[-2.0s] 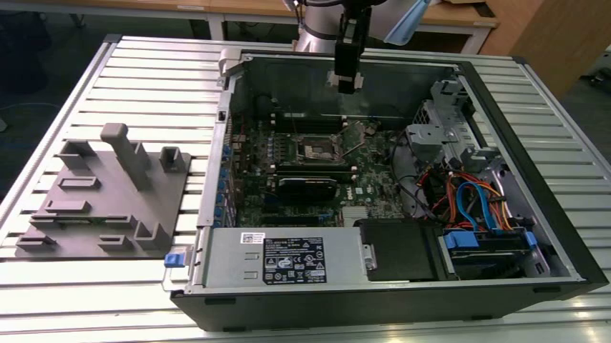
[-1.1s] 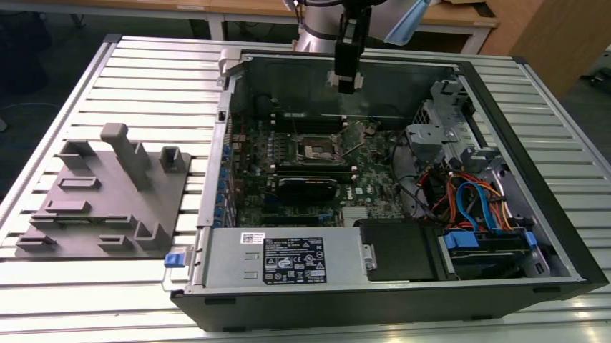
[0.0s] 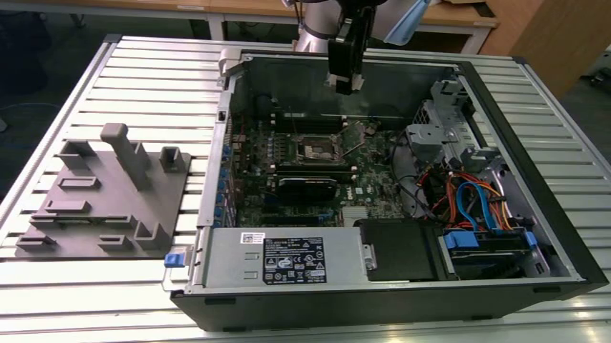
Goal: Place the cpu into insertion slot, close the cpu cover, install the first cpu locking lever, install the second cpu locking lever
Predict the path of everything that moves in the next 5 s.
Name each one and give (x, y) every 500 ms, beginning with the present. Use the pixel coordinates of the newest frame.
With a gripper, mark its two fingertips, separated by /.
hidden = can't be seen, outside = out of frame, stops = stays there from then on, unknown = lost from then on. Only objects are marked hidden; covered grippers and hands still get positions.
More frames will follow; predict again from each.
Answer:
gripper: (341, 104)/(350, 86) (340, 104)/(350, 86) (340, 104)/(350, 86) (340, 104)/(350, 86) (341, 104)/(349, 86) (342, 104)/(348, 85) (344, 104)/(347, 85) (343, 105)/(344, 86) (339, 112)/(337, 93) stops

